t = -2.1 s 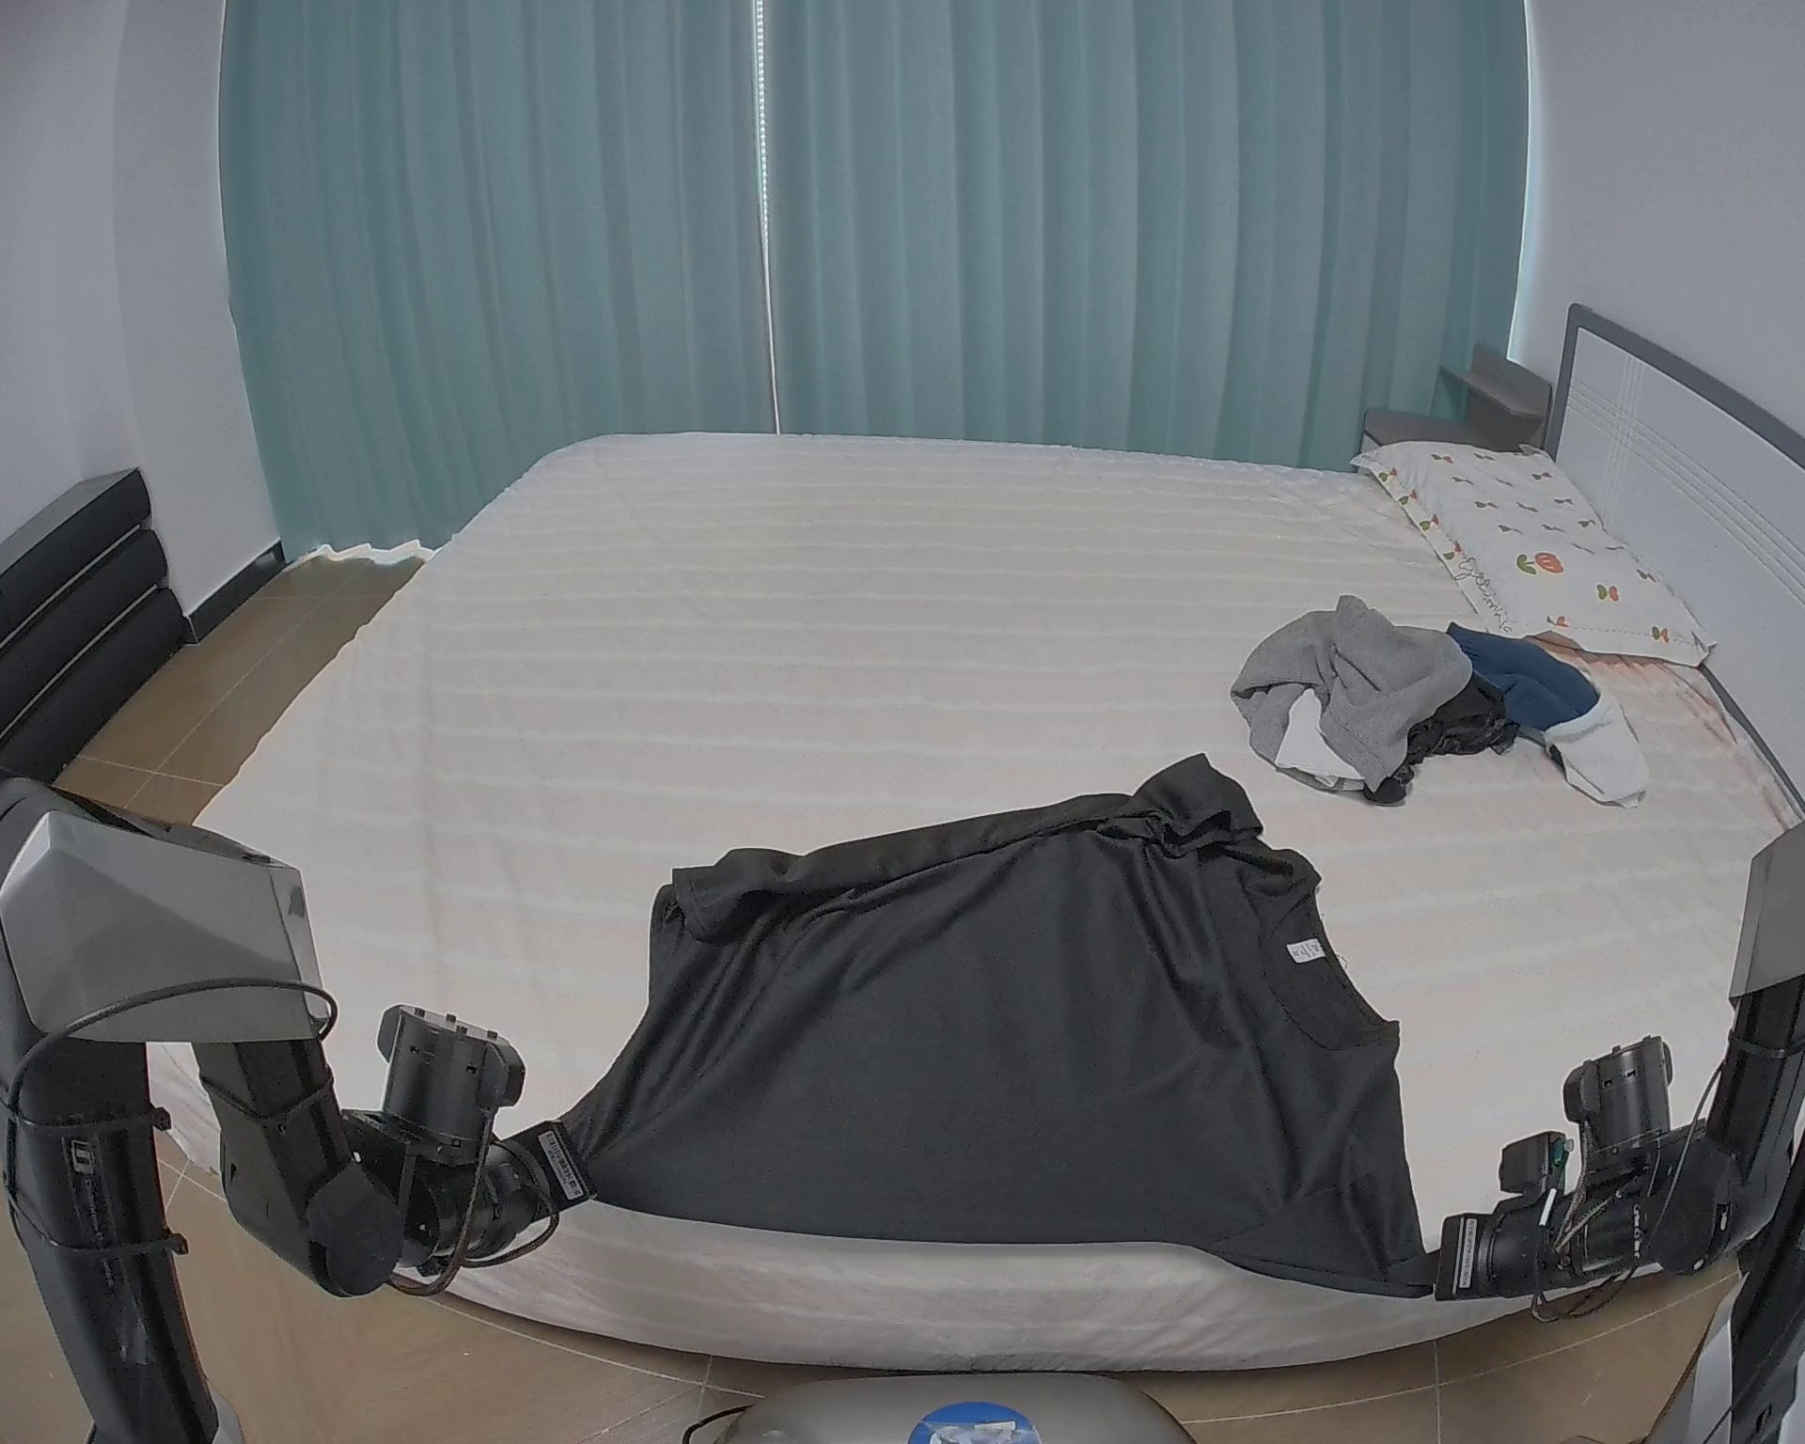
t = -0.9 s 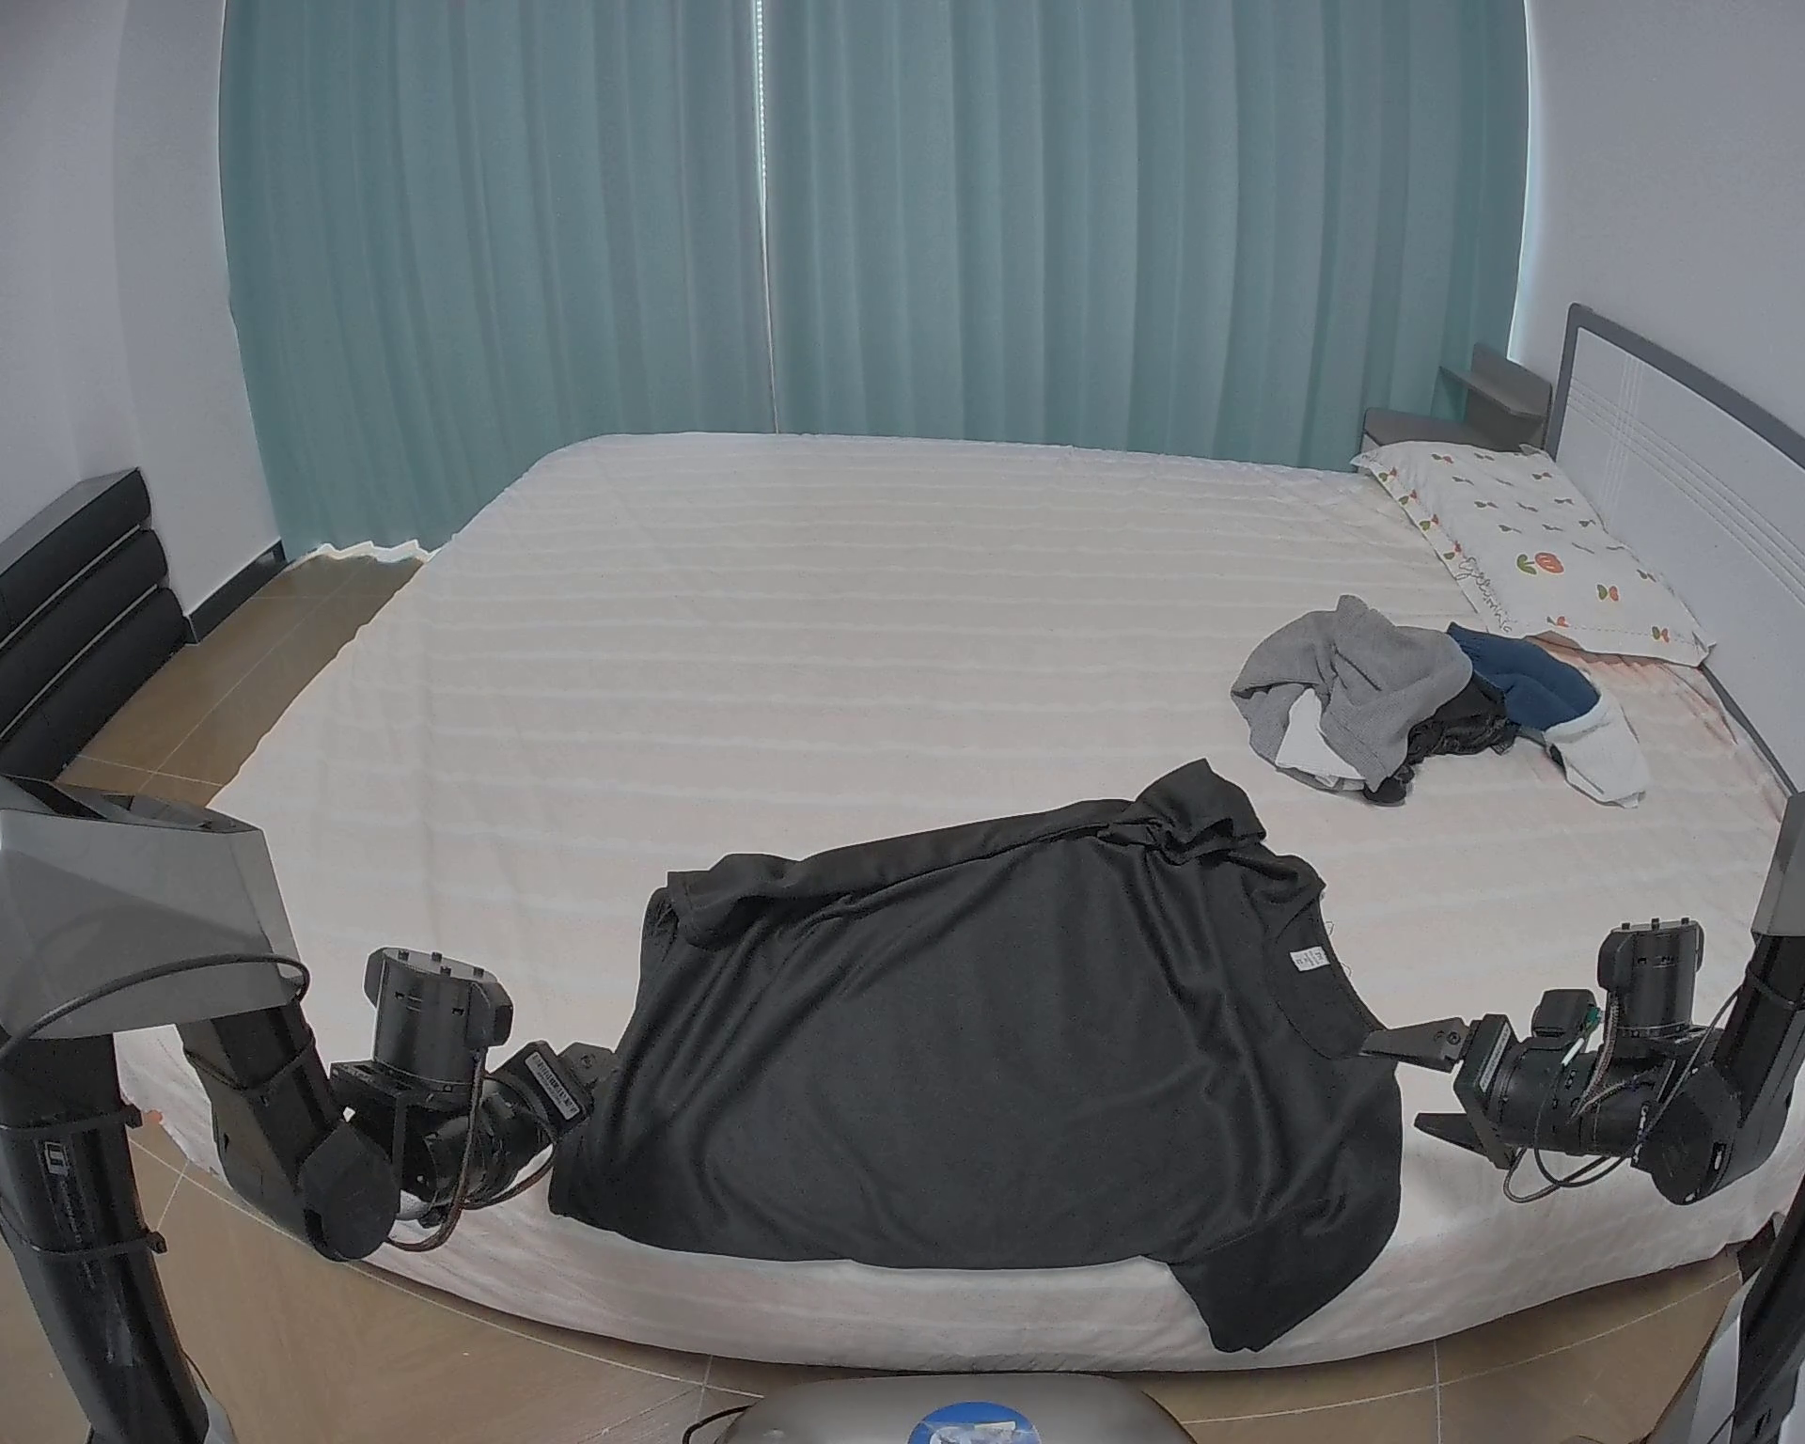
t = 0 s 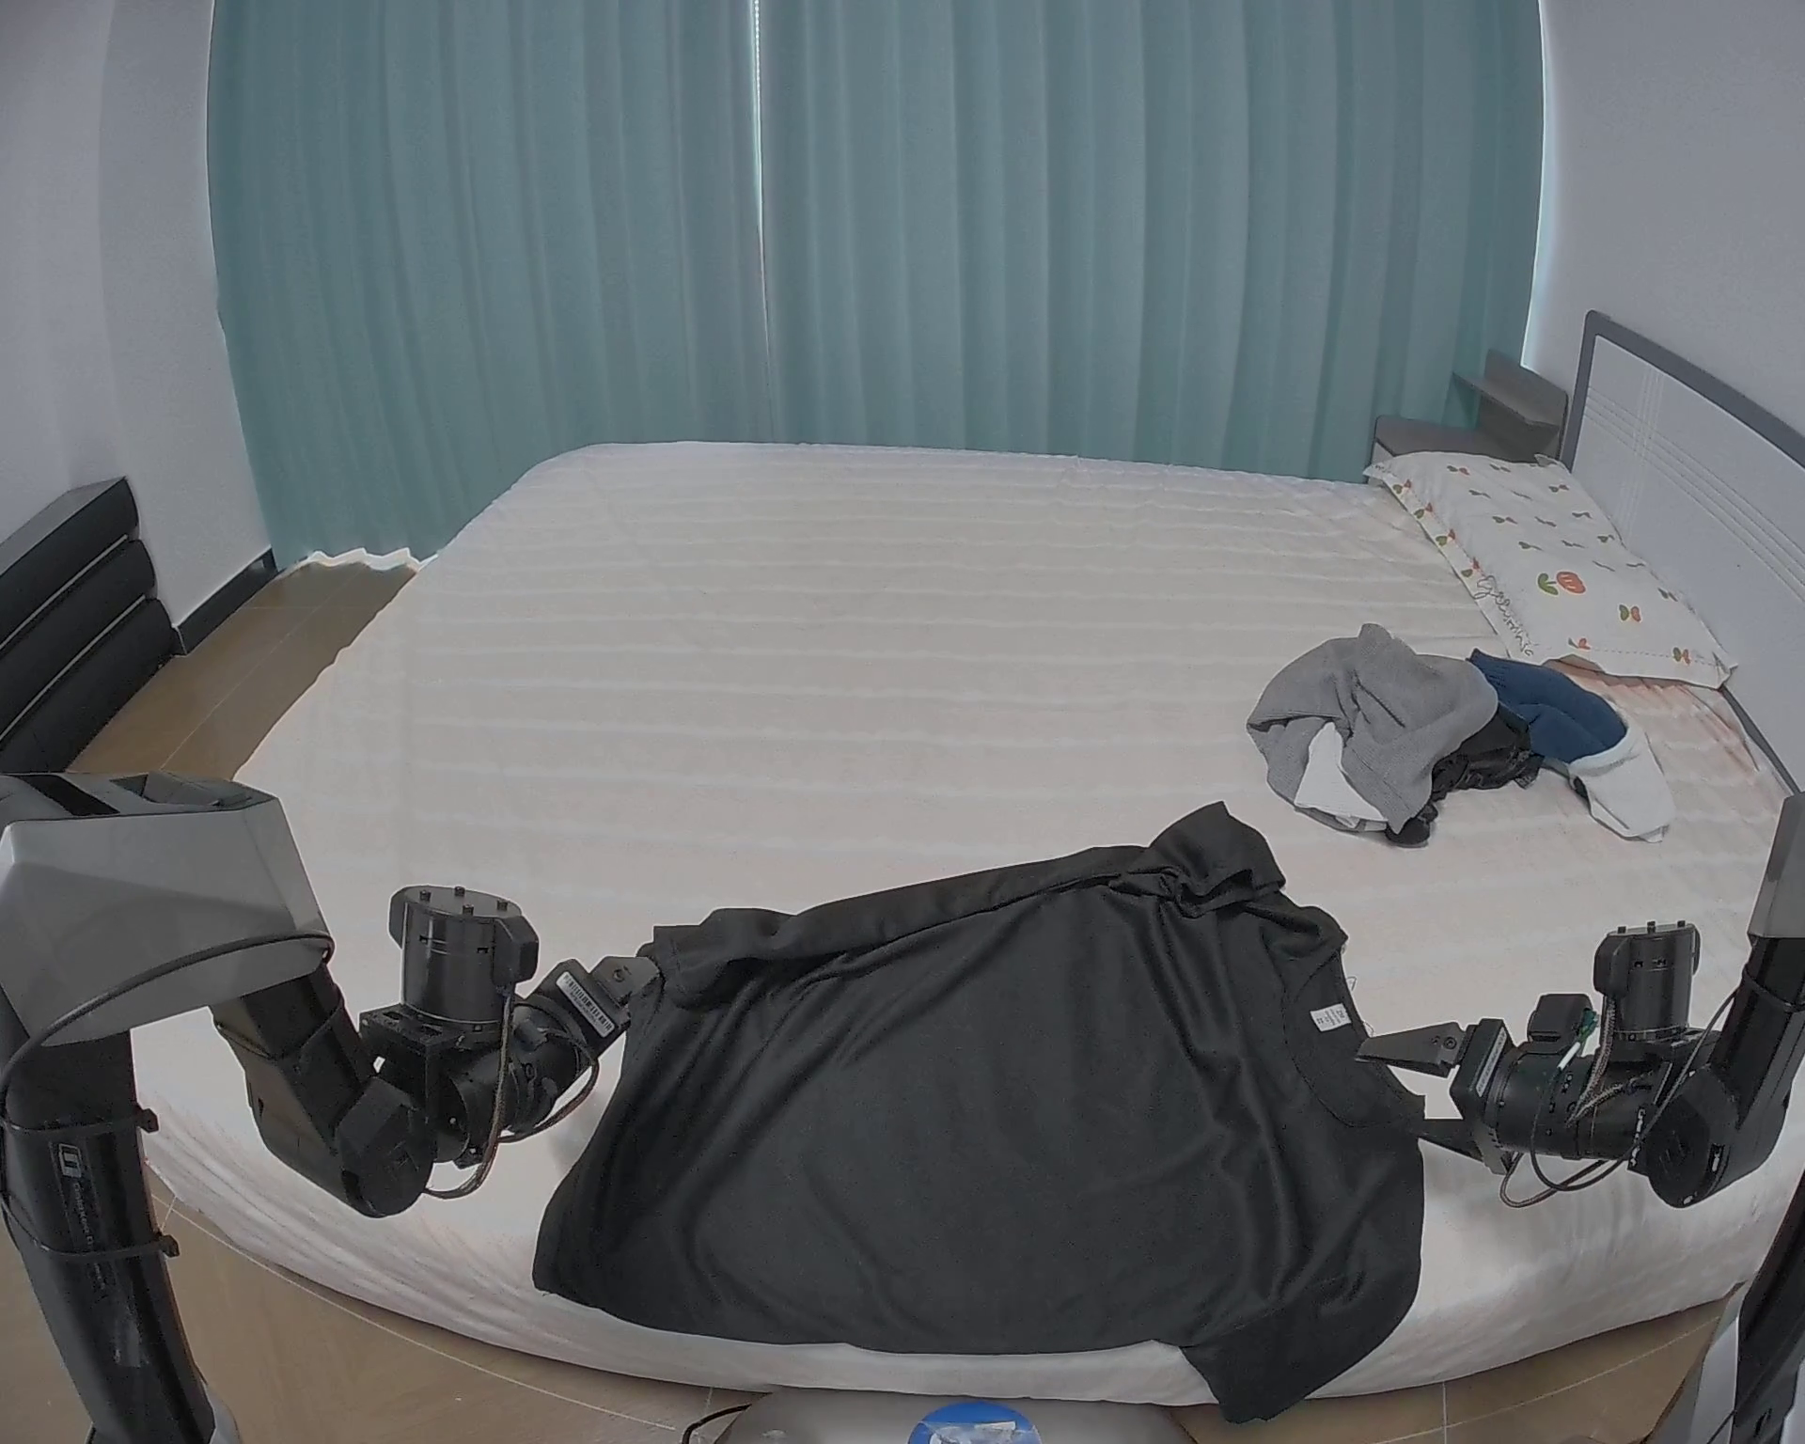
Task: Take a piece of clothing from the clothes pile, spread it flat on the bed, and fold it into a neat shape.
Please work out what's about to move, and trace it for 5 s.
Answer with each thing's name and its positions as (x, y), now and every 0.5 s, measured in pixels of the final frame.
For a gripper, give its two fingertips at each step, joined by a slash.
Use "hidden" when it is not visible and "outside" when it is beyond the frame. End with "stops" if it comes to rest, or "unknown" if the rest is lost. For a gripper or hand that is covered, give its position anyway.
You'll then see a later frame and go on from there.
black T-shirt: (1015, 1122) (1015, 1125) (1015, 1125) (1004, 1118) (984, 1102) (983, 1101) (987, 1106) stops
robot's left gripper: (563, 1060)/(648, 974) (629, 1013)/(715, 932) (669, 994)/(729, 943) (647, 861)/(651, 856) (631, 761)/(634, 757) (599, 763)/(609, 749) (563, 851)/(625, 772) (543, 950)/(608, 866) (552, 1014)/(606, 916) (559, 1029)/(609, 928) (558, 1030)/(609, 928)
robot's right gripper: (1369, 1038)/(1418, 1112) (1369, 1040)/(1418, 1114) (1369, 1043)/(1418, 1116) (1370, 1040)/(1419, 1114) (1371, 1035)/(1420, 1109) (1376, 1016)/(1420, 1083) (1372, 1024)/(1417, 1093) (1305, 938)/(1367, 1009) (1196, 795)/(1267, 871) (1163, 833)/(1232, 905) (1202, 804)/(1206, 808)

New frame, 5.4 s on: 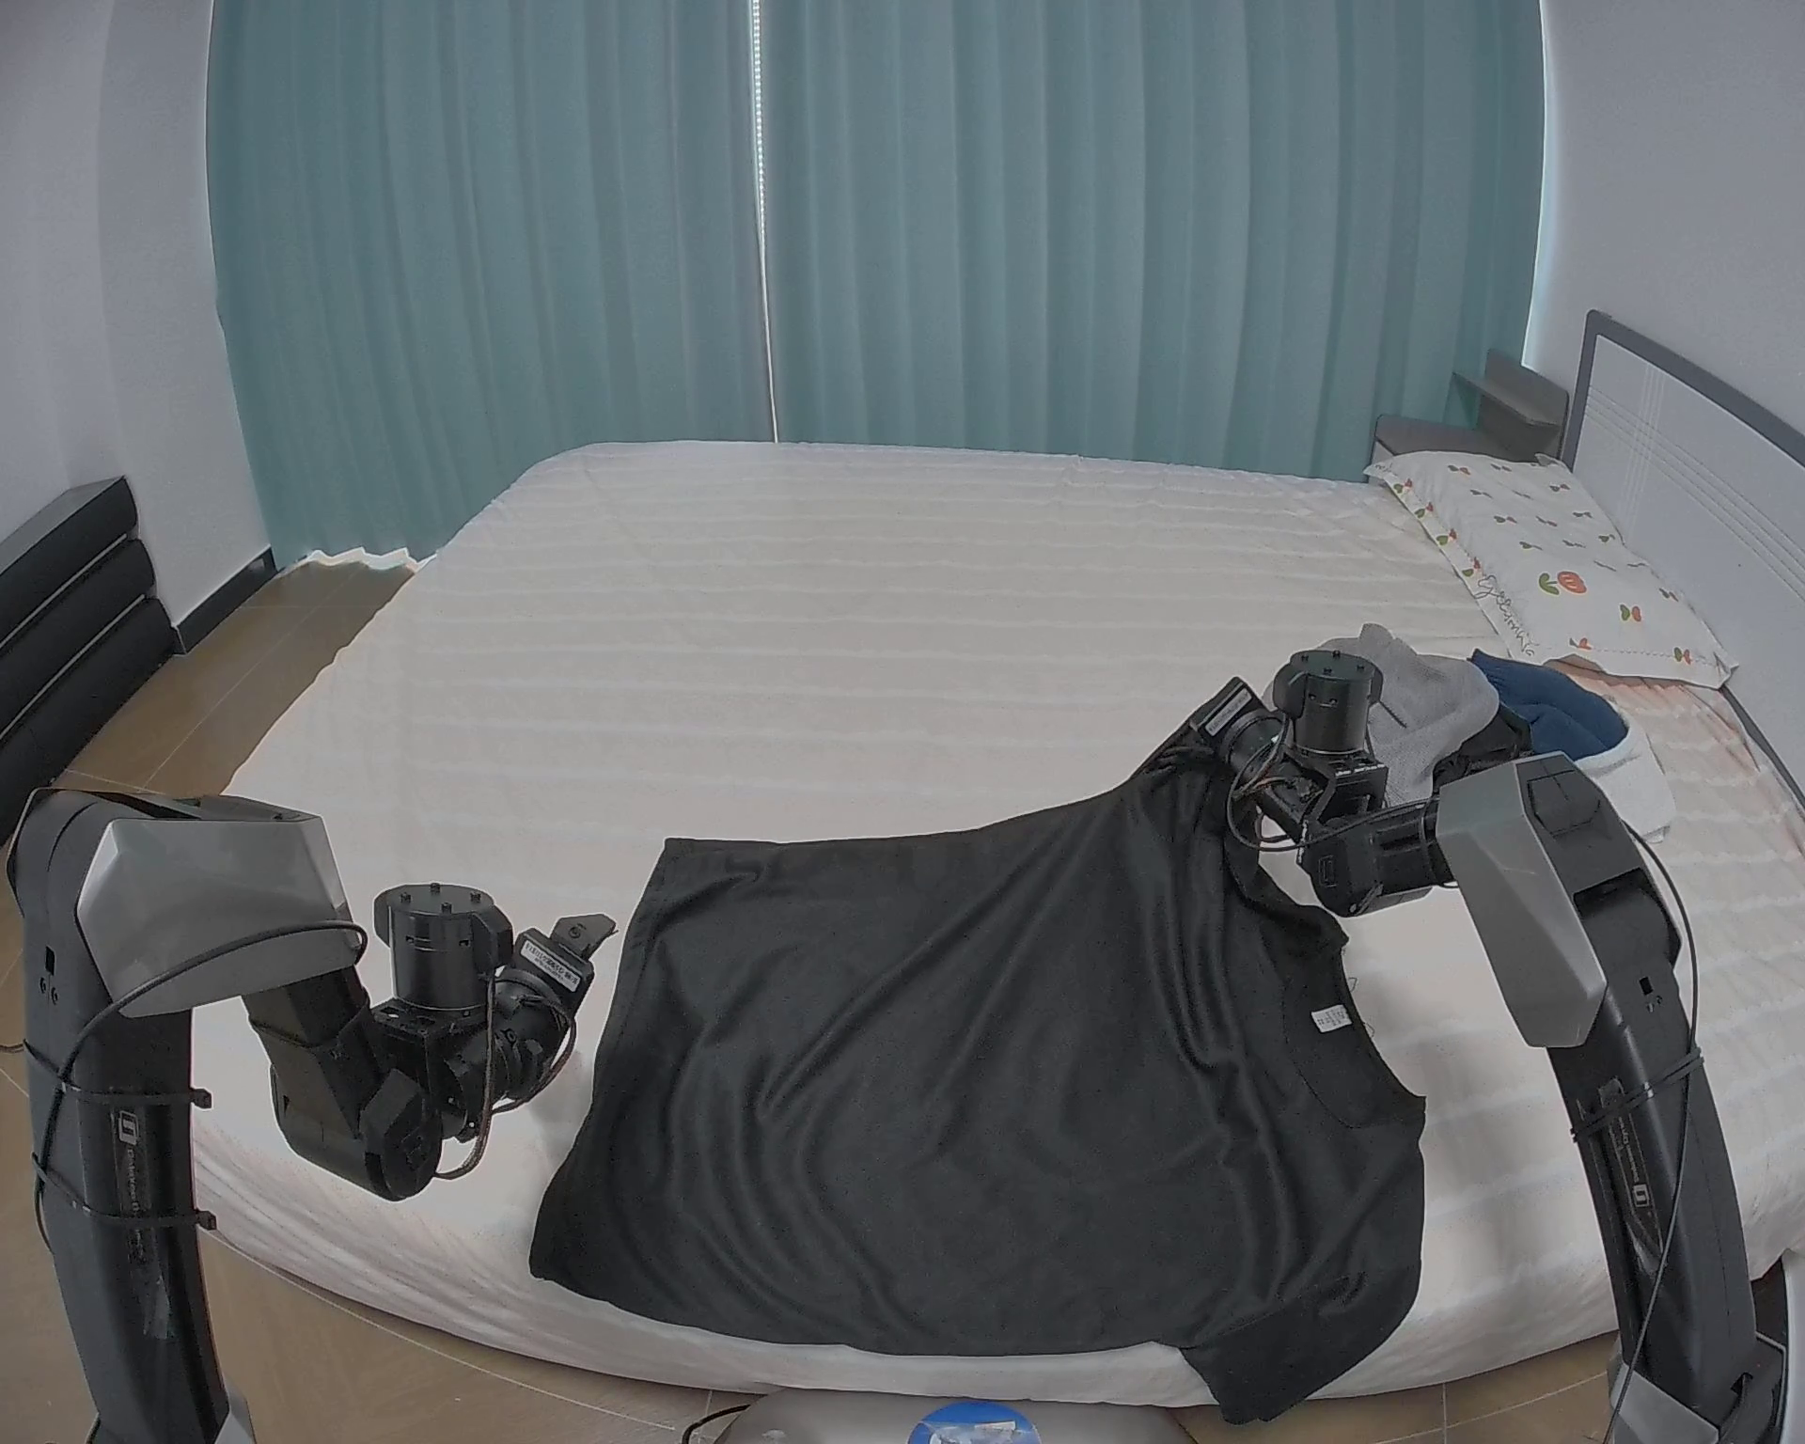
robot's left gripper: (557, 1030)/(608, 929) (560, 1032)/(611, 931) (560, 1032)/(611, 932) (560, 1033)/(611, 933) (560, 1033)/(611, 933) (560, 1033)/(611, 933) (561, 1029)/(612, 928) (565, 978)/(622, 881) (603, 864)/(666, 778) (663, 866)/(700, 821) (672, 852)/(683, 841)
robot's right gripper: (1217, 698)/(1220, 702) (1176, 754)/(1244, 816) (1232, 796)/(1309, 843) (1228, 845)/(1308, 876) (1267, 856)/(1271, 857) (1311, 812)/(1316, 813) (1338, 799)/(1341, 802) (1307, 795)/(1371, 852) (1311, 824)/(1374, 885) (1329, 842)/(1388, 906) (1335, 837)/(1393, 902)

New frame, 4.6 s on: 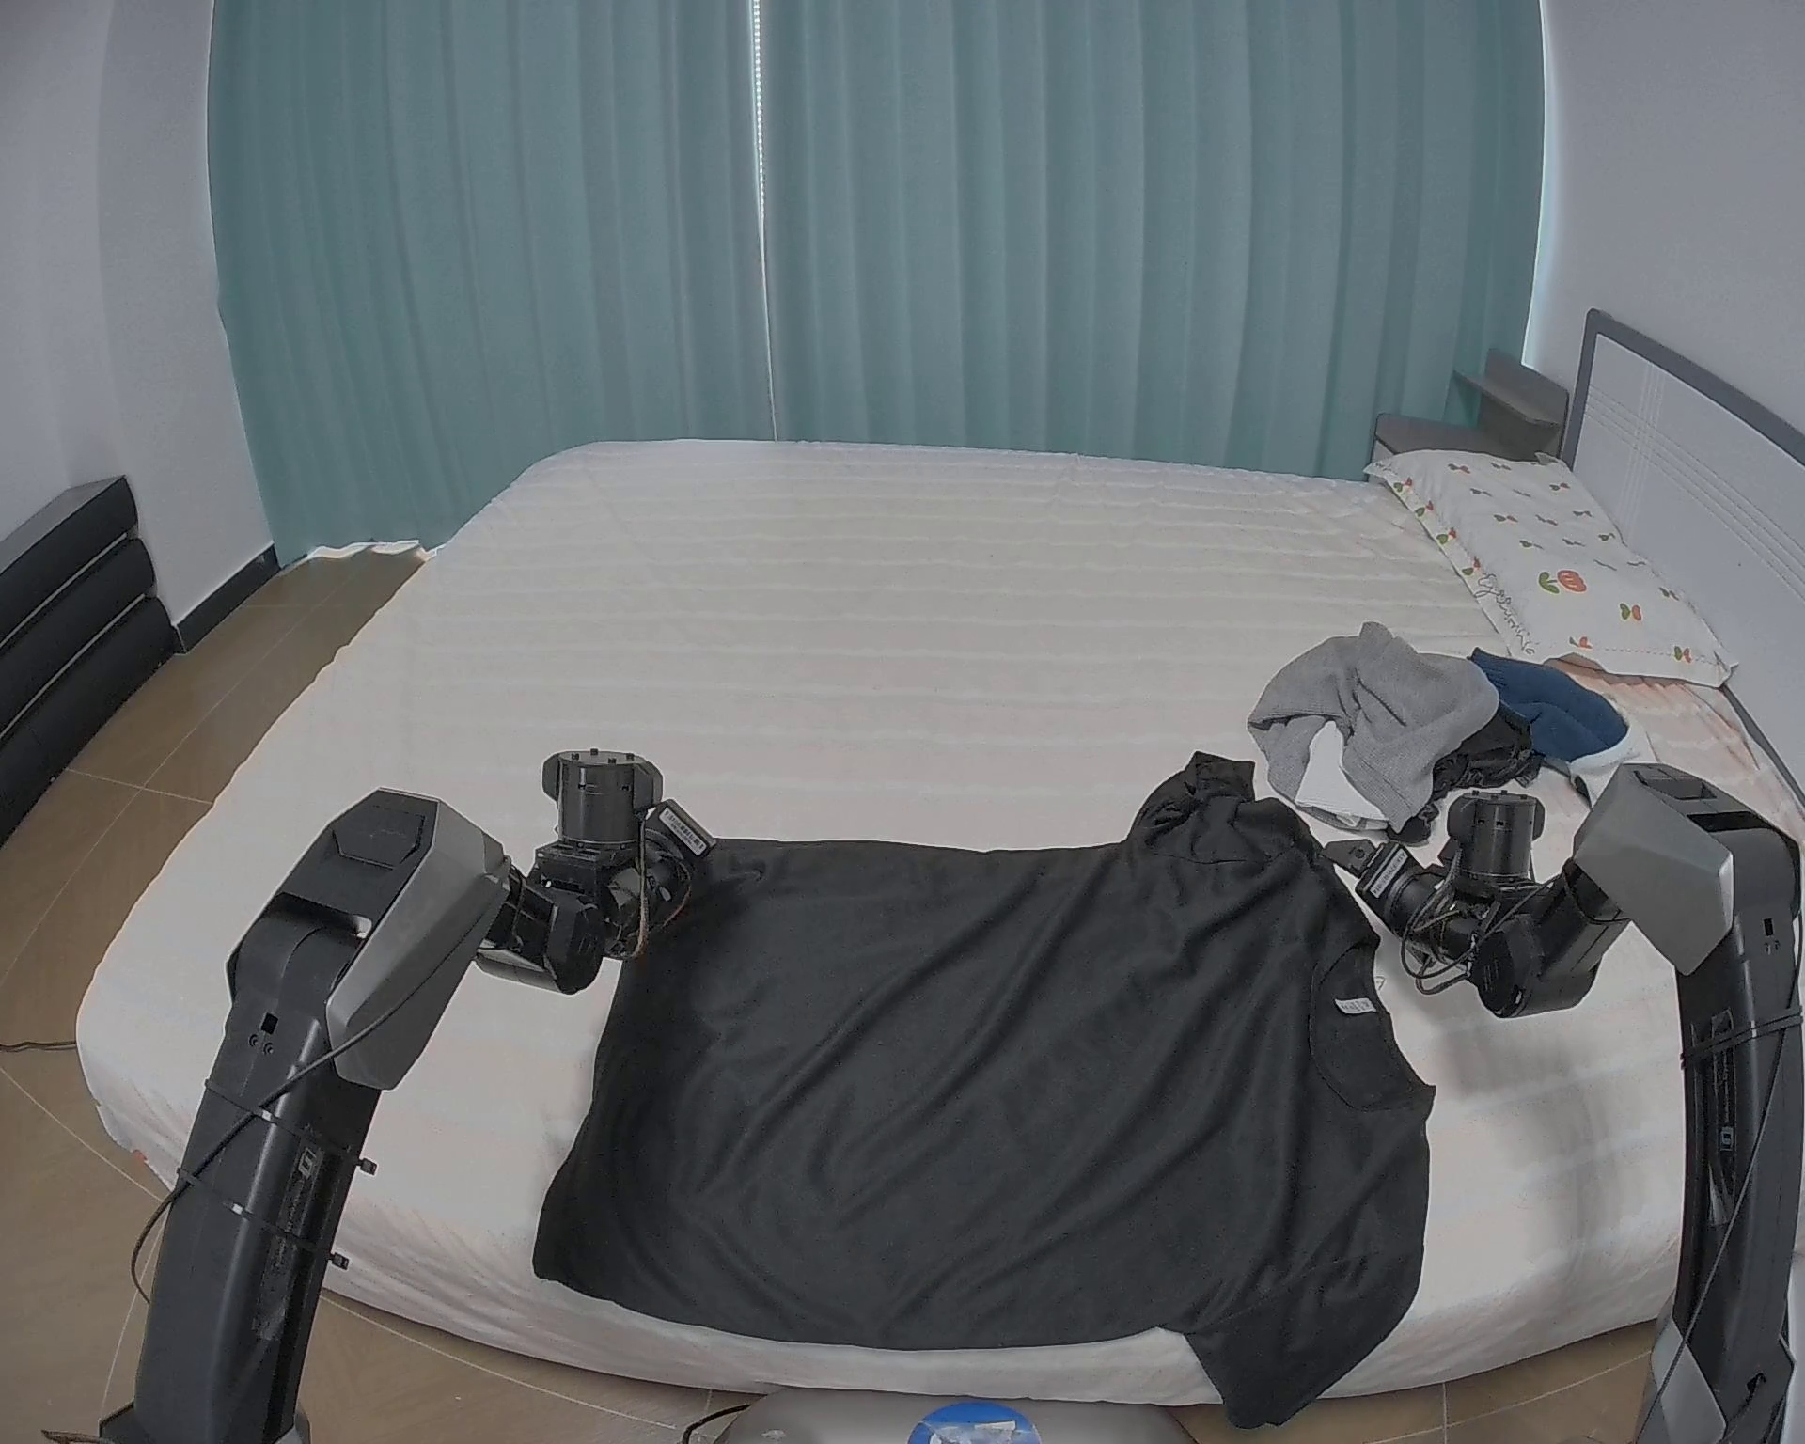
black T-shirt: (1007, 1089) (1007, 1089) (1007, 1089) (1002, 1084) (996, 1077) (996, 1077) (998, 1063) (998, 1041) (1001, 1060) stops
robot's left gripper: (676, 858)/(690, 843) (661, 863)/(693, 826) (652, 886)/(714, 819) (652, 833)/(656, 829) (617, 814)/(620, 810) (618, 818)/(621, 814) (617, 817)/(620, 812) (616, 808)/(619, 803) (601, 847)/(647, 783) (575, 874)/(635, 791) (548, 981)/(619, 894)
robot's right gripper: (1332, 842)/(1390, 906) (1336, 835)/(1394, 901) (1336, 832)/(1394, 897) (1331, 824)/(1389, 890) (1302, 797)/(1364, 857) (1259, 812)/(1327, 853) (1326, 762)/(1329, 765) (1328, 742)/(1332, 745) (1291, 751)/(1360, 798) (1313, 812)/(1384, 861) (1352, 901)/(1420, 954)

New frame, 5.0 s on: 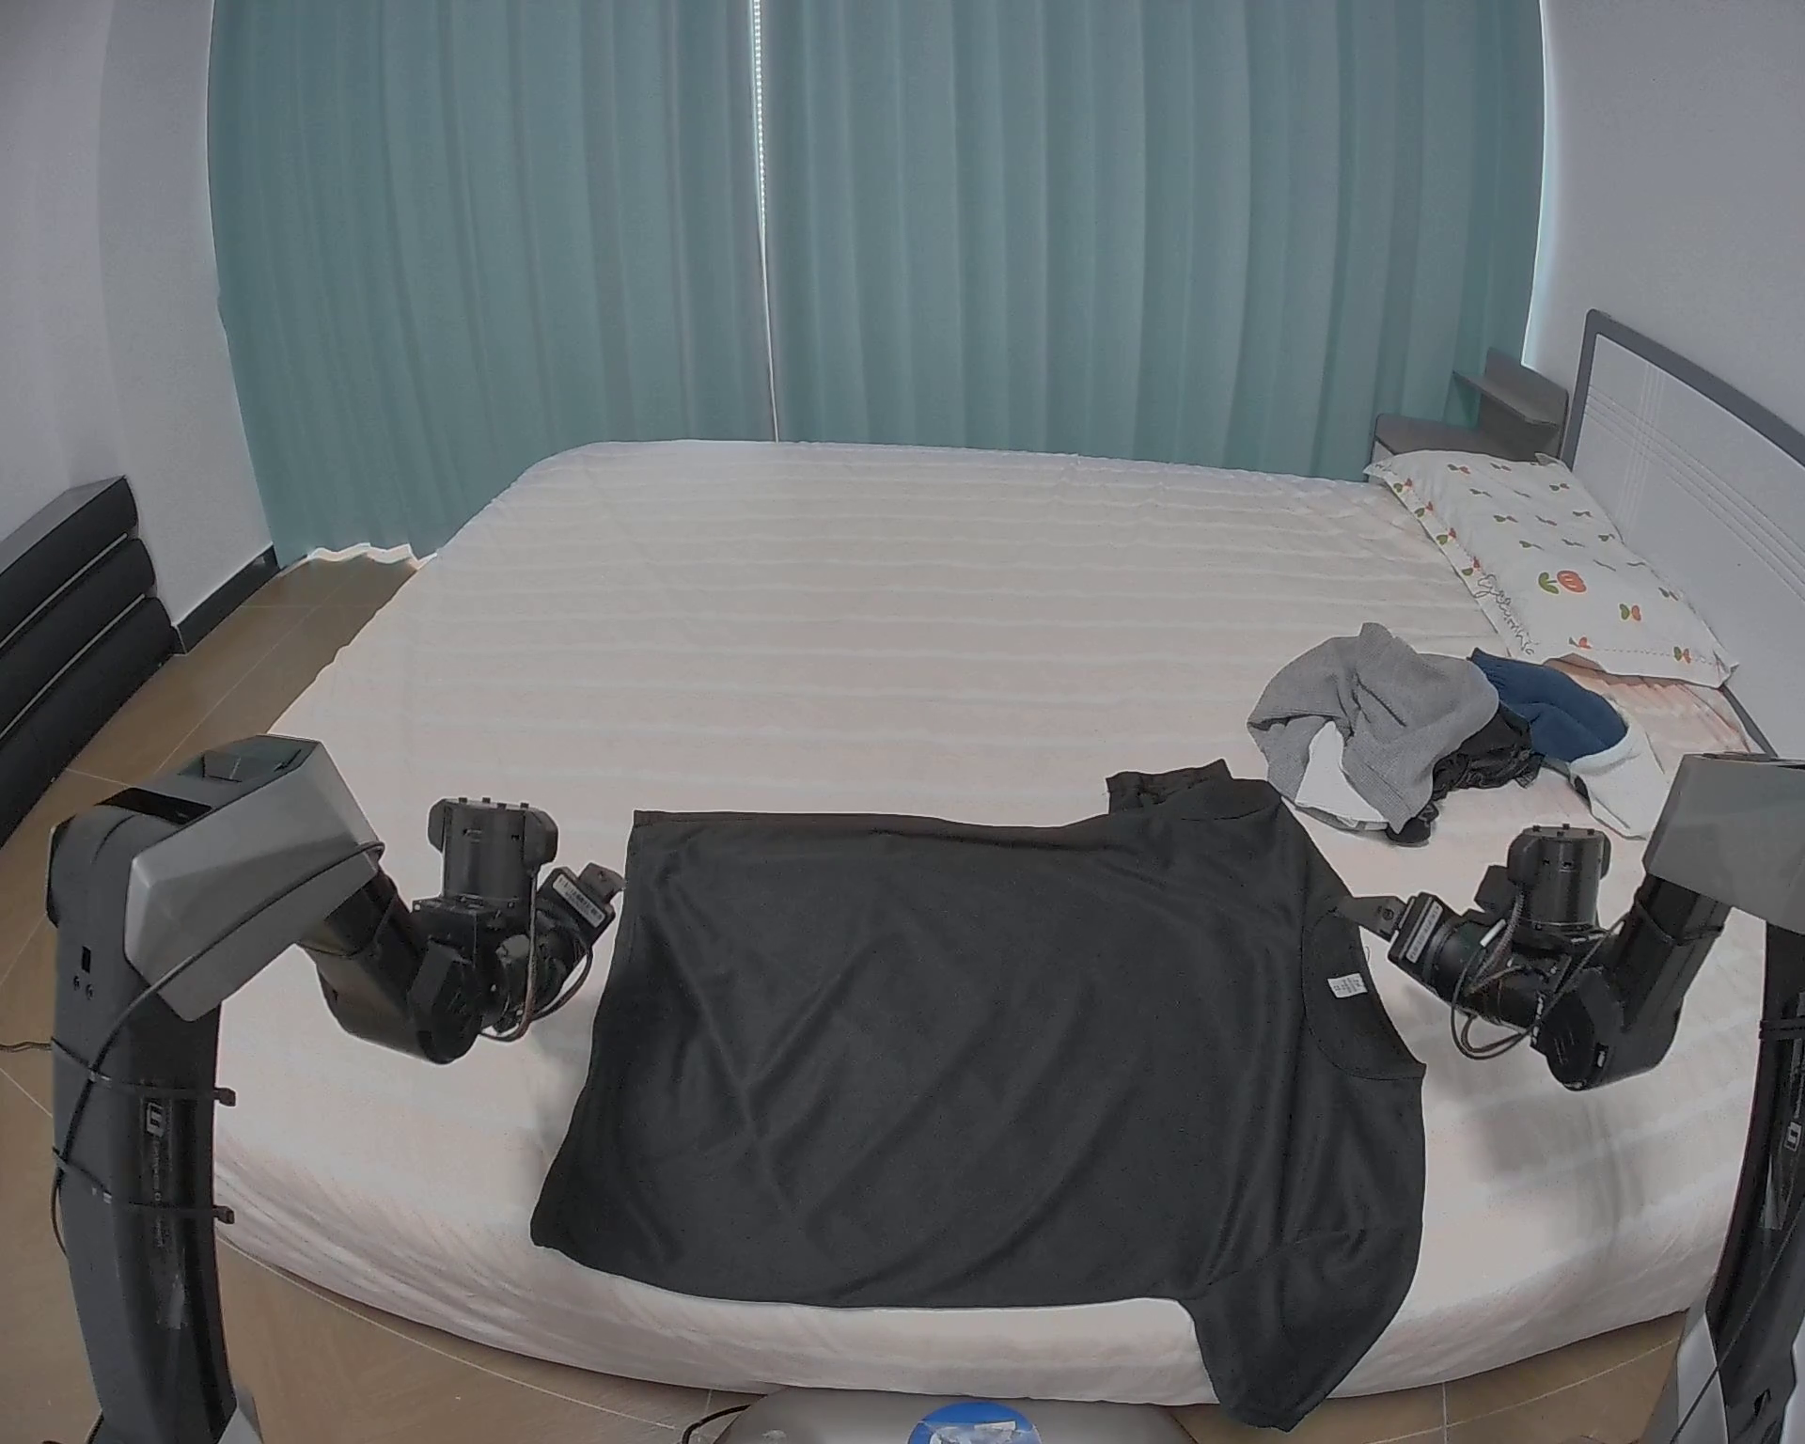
black T-shirt: (1001, 1060) (1001, 1059) (1002, 1041) (1004, 1007) stops
robot's left gripper: (549, 973)/(619, 886) (530, 1171)/(605, 1083) (524, 1221)/(602, 1136) (521, 1212)/(615, 1143) (544, 1187)/(621, 1135) (527, 1192)/(532, 1188) (534, 1179)/(592, 1140) (545, 1163)/(633, 1114) (552, 1169)/(557, 1165) (543, 1179)/(549, 1176) (544, 1183)/(550, 1181)
robot's right gripper: (1350, 894)/(1419, 947) (1378, 1089)/(1439, 1135) (1392, 1162)/(1453, 1198) (1390, 1163)/(1452, 1198) (1389, 1159)/(1451, 1193) (1383, 1165)/(1444, 1199) (1375, 1173)/(1438, 1206) (1374, 1174)/(1436, 1207) (1372, 1175)/(1435, 1207) (1367, 1161)/(1439, 1188) (1339, 1107)/(1410, 1138)

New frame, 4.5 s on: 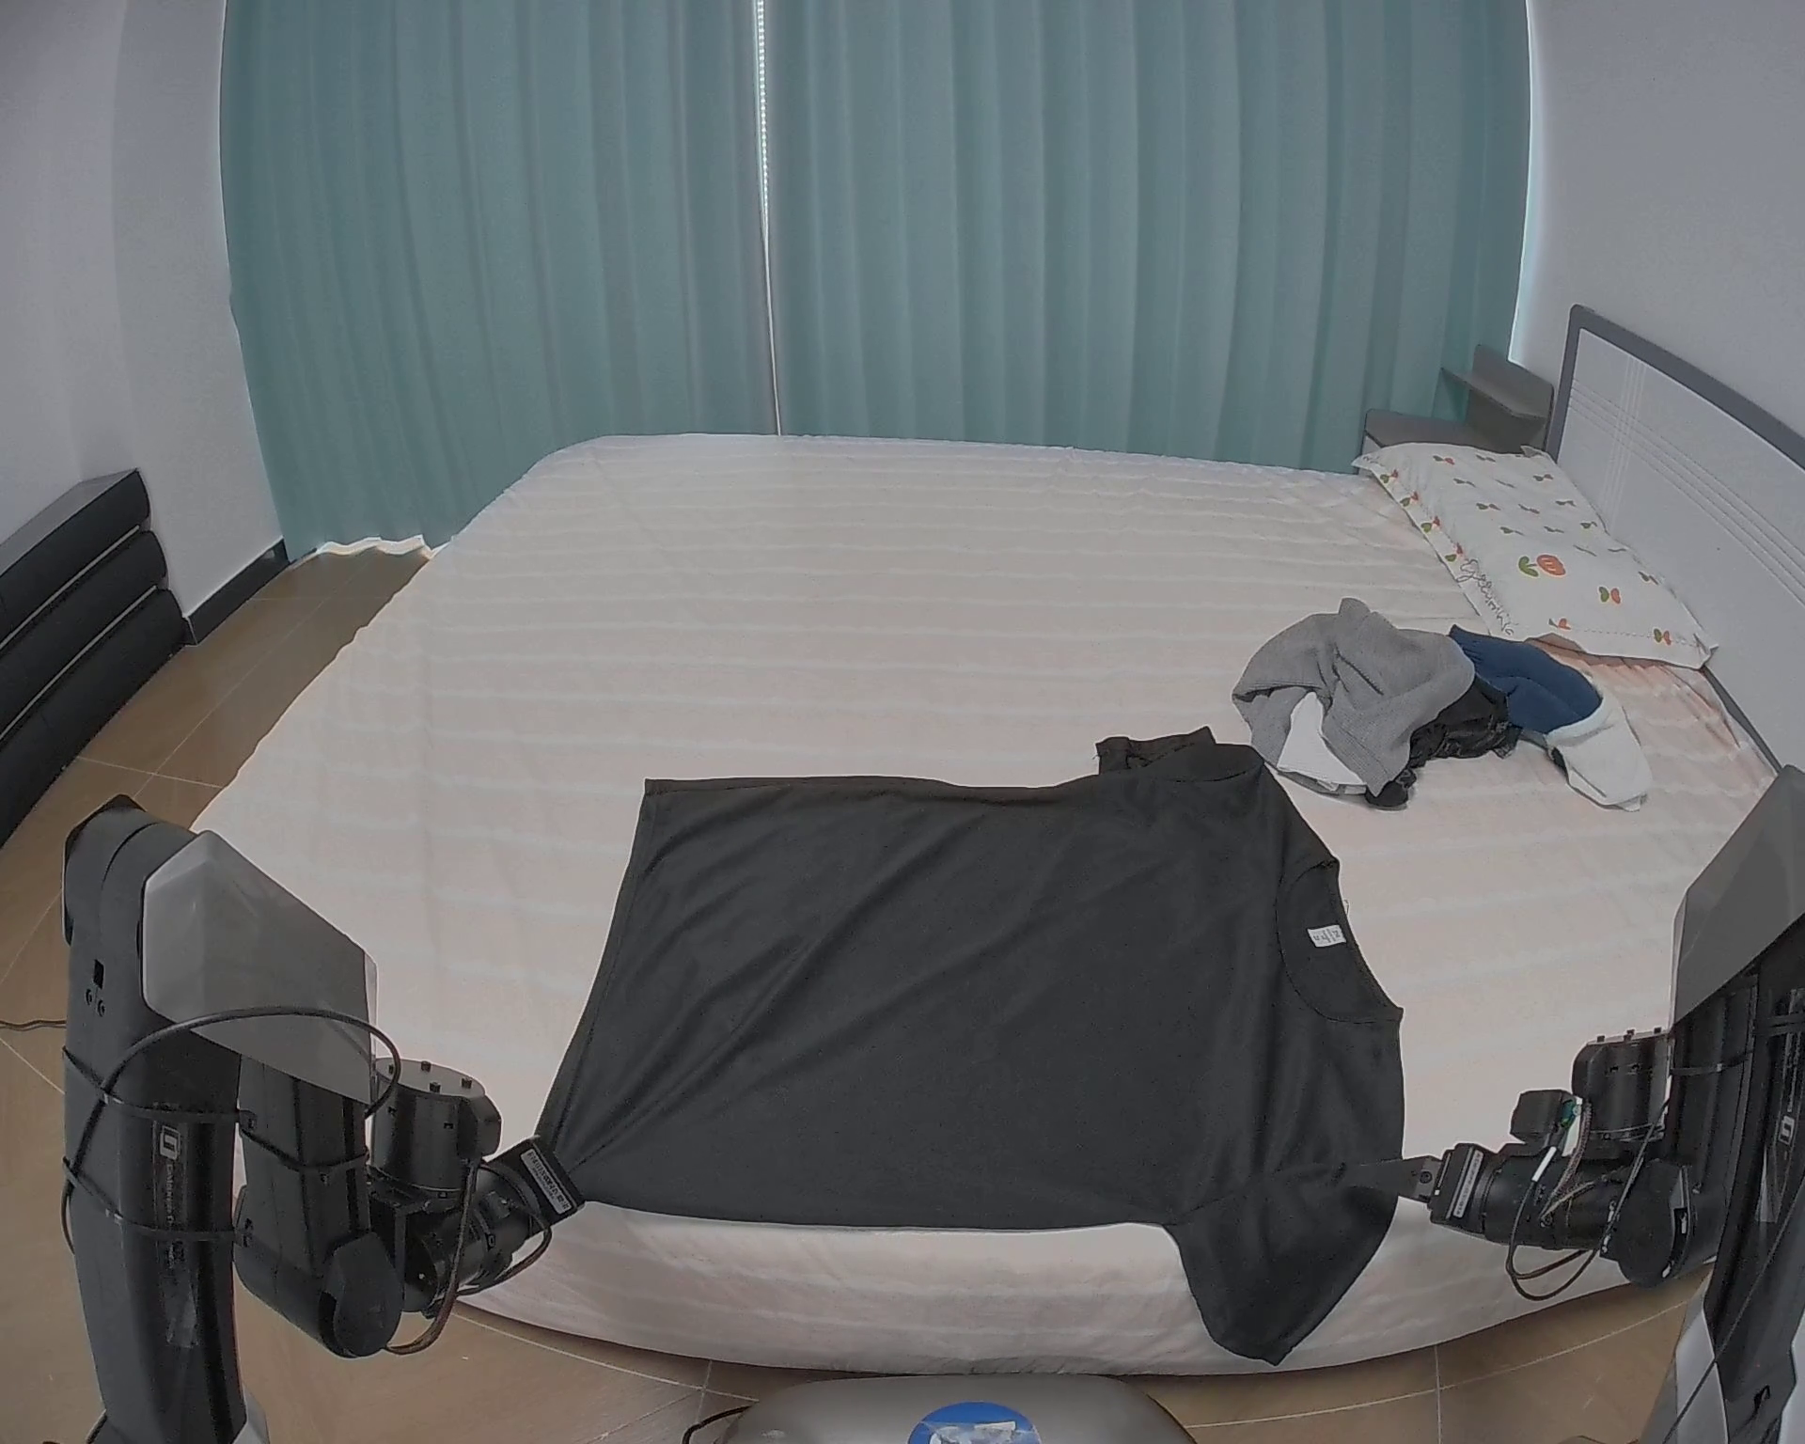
robot's left gripper: (543, 1179)/(549, 1176) (544, 1184)/(550, 1181) (546, 1183)/(551, 1180) (548, 1184)/(553, 1181) (547, 1184)/(553, 1181) (547, 1184)/(553, 1180) (547, 1184)/(553, 1180) (546, 1182)/(552, 1179) (545, 1182)/(551, 1179) (539, 1198)/(545, 1196) (498, 1217)/(600, 1174)
robot's right gripper: (1364, 1163)/(1435, 1191) (1338, 1104)/(1409, 1135) (1369, 1037)/(1373, 1039) (1362, 993)/(1366, 995) (1359, 996)/(1423, 1037) (1346, 1087)/(1407, 1124) (1317, 1135)/(1386, 1157) (1356, 1152)/(1360, 1153) (1393, 1200)/(1398, 1200) (1412, 1255)/(1416, 1255) (1414, 1251)/(1419, 1251)

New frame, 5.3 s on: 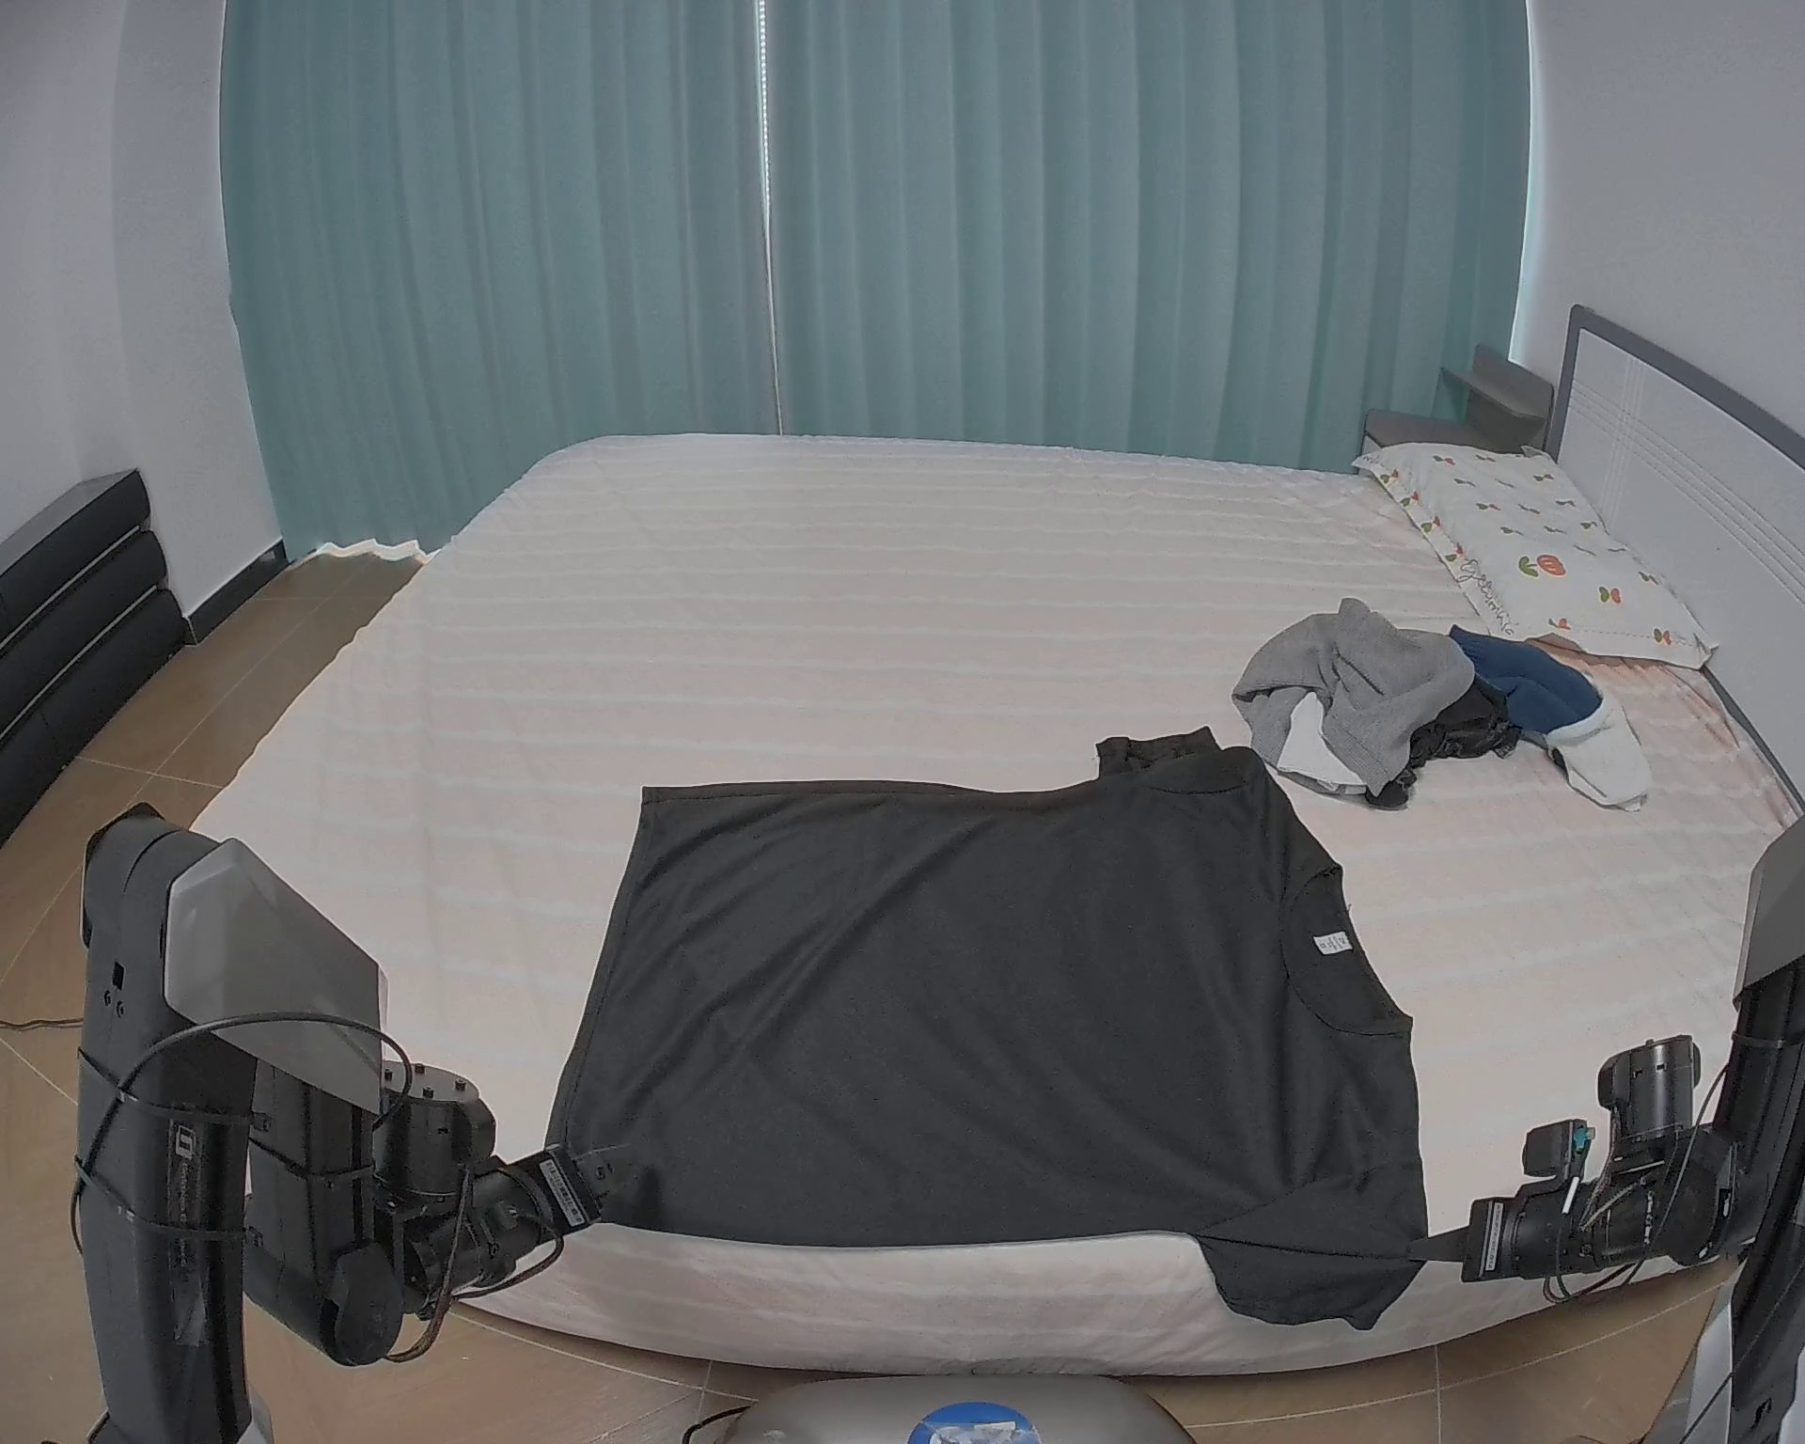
robot's left gripper: (524, 1197)/(626, 1157) (529, 1202)/(629, 1207) (540, 1193)/(639, 1201) (572, 1219)/(577, 1219) (550, 1238)/(555, 1238) (543, 1236)/(549, 1236) (525, 1225)/(602, 1230) (549, 1202)/(649, 1213) (588, 1221)/(595, 1222) (562, 1226)/(567, 1227) (527, 1221)/(533, 1221)

